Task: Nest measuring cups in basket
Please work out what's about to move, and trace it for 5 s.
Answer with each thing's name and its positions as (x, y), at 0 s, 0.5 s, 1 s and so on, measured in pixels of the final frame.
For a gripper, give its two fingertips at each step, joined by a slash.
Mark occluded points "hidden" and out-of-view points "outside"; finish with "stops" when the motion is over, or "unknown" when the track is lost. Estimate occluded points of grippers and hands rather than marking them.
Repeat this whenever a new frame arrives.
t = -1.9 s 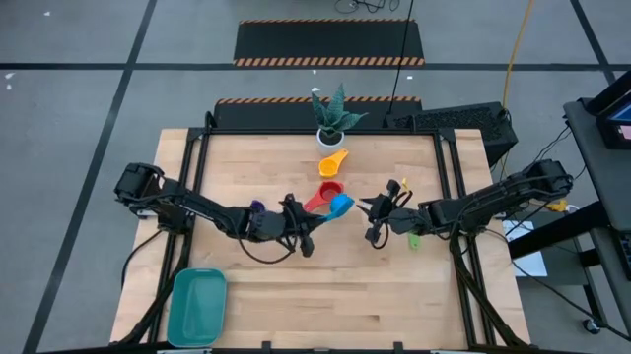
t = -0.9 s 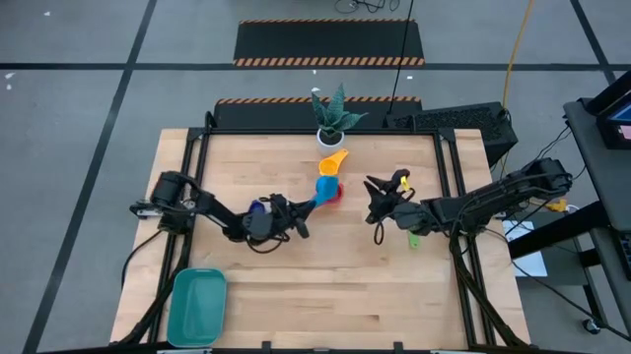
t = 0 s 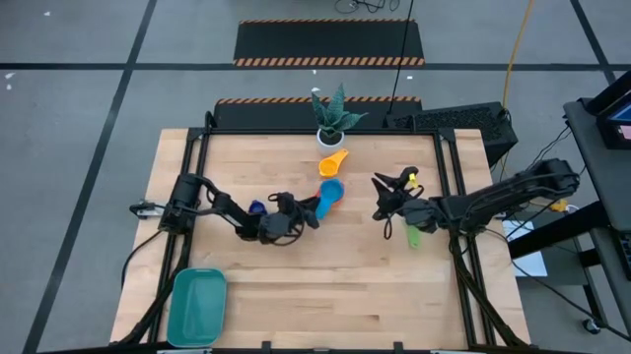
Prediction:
robot's left gripper: (317, 198)/(320, 199) (320, 202)/(327, 209) (334, 217)/(340, 225) (328, 212)/(331, 215) (321, 209)/(323, 211) (316, 208)/(319, 211) (319, 207)/(322, 211) (304, 192)/(316, 210) (305, 194)/(315, 209) (313, 206)/(317, 213) (310, 207)/(318, 219)

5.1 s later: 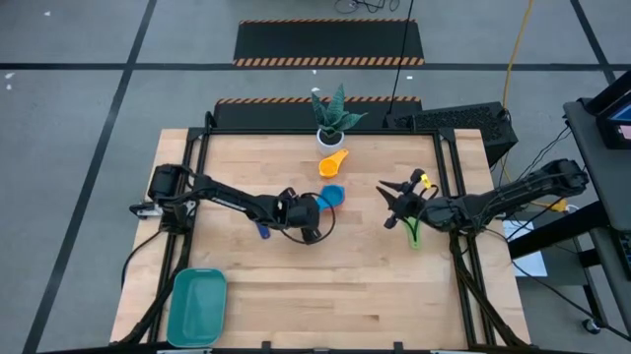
yellow measuring cup: (332, 163) (332, 163) (332, 163) (332, 163) (330, 167) (337, 172) (349, 180) (361, 187) (368, 198) (371, 211) (369, 211)
robot's left gripper: (308, 206)/(316, 219) (292, 207)/(300, 220) (289, 217)/(298, 230) (288, 217)/(297, 230) (288, 217)/(297, 230) (288, 218)/(297, 231) (296, 212)/(306, 226) (329, 202)/(338, 218) (342, 200)/(353, 215) (349, 203)/(358, 219) (355, 210)/(359, 217)
robot's right gripper: (377, 186)/(379, 182) (363, 184)/(365, 180) (342, 167)/(342, 162) (339, 162)/(337, 154) (336, 162)/(336, 160) (331, 162)/(331, 162) (348, 165)/(348, 165) (356, 180)/(356, 180) (361, 196)/(361, 196) (360, 205)/(360, 205) (358, 205)/(358, 205)

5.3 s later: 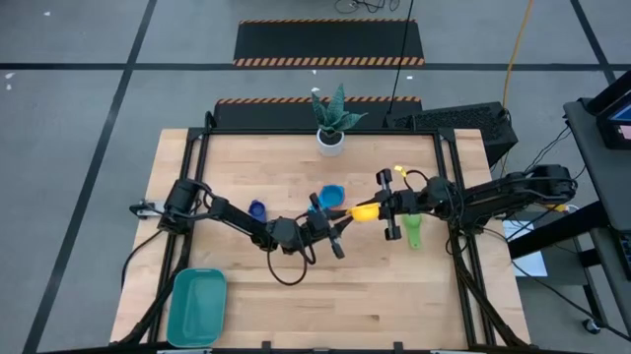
yellow measuring cup: (369, 211) (363, 224) (335, 212) (324, 209) (324, 212) (323, 213) (323, 214) (324, 214) (324, 214) (324, 214) (329, 212)
robot's left gripper: (356, 212)/(358, 215) (349, 217)/(349, 217) (306, 207)/(306, 208) (303, 211)/(303, 212) (303, 215)/(303, 215) (302, 215)/(302, 216) (302, 216)/(302, 217) (302, 217)/(302, 218) (302, 217)/(302, 217) (302, 217)/(302, 217) (300, 218)/(306, 227)
robot's right gripper: (357, 205)/(357, 205) (354, 212)/(353, 208) (358, 208)/(358, 199) (350, 207)/(351, 199) (340, 210)/(341, 202) (339, 209)/(339, 208) (339, 208)/(339, 208) (339, 211)/(340, 207) (342, 212)/(342, 206) (341, 211)/(341, 210) (344, 206)/(344, 206)

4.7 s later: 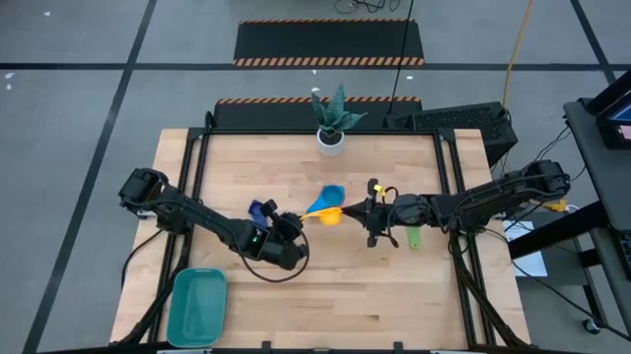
yellow measuring cup: (324, 214) (332, 210) (336, 212) (338, 216) (339, 218) (339, 220) (339, 221) (332, 214) (328, 202) (327, 197) (327, 193)
robot's left gripper: (303, 217)/(303, 218) (296, 216)/(304, 225) (307, 216)/(312, 222) (310, 216)/(315, 223) (308, 218)/(314, 225) (309, 218)/(315, 226) (312, 225)/(313, 226) (307, 220)/(307, 221) (305, 203)/(305, 203) (310, 202)/(310, 202) (311, 198)/(311, 198)
robot's right gripper: (341, 210)/(341, 210) (349, 204)/(349, 204) (355, 208)/(355, 208) (356, 209)/(356, 209) (360, 213)/(360, 213) (360, 213)/(360, 213) (360, 214)/(360, 213) (366, 194)/(367, 189) (374, 185)/(375, 181) stops

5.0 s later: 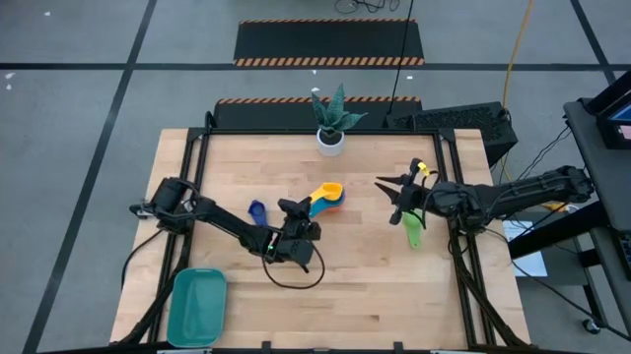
robot's left gripper: (311, 198)/(311, 198) (313, 199)/(313, 201) (311, 201)/(314, 208) (308, 204)/(313, 214) (305, 211)/(309, 219) (295, 211)/(300, 217) (276, 217)/(281, 221) (269, 218)/(281, 223) (282, 221)/(295, 225) (291, 220)/(304, 226) (296, 220)/(308, 228)
robot's right gripper: (375, 182)/(377, 178) (376, 181)/(377, 177) (376, 182)/(377, 177) (378, 180)/(380, 176) (380, 182)/(382, 178) (380, 182)/(382, 178) (380, 182)/(382, 178) (380, 187)/(381, 183) (377, 205)/(378, 200) (383, 238)/(384, 226) (405, 254)/(406, 242)

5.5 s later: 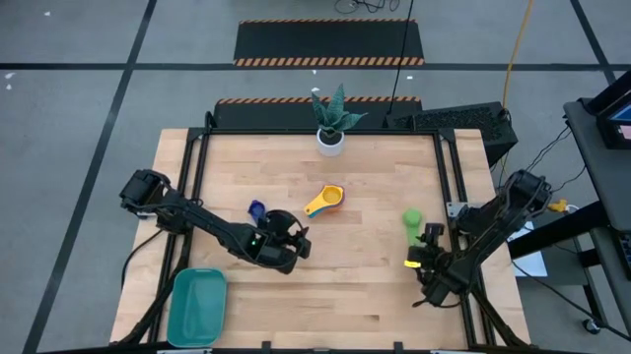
green measuring cup: (413, 226) (412, 224) (405, 228) (396, 228) (380, 234) (366, 227) (355, 218) (347, 216) (343, 217) (330, 202) (321, 190)
robot's left gripper: (296, 220)/(309, 228) (296, 220)/(309, 227) (309, 219)/(321, 229) (335, 211)/(344, 228) (357, 219)/(363, 238) (362, 223)/(365, 241) (360, 216)/(362, 234) (358, 214)/(359, 226) (355, 221)/(355, 222) (342, 203)/(342, 203) (340, 185)/(340, 185)
robot's right gripper: (414, 247)/(416, 236) (415, 243)/(416, 238) (410, 242)/(410, 242) (405, 240)/(405, 240) (391, 245)/(391, 245) (380, 239)/(380, 239) (368, 227)/(368, 226) (360, 223)/(360, 223) (358, 224)/(358, 224) (363, 215)/(364, 206) (360, 212)/(363, 201)

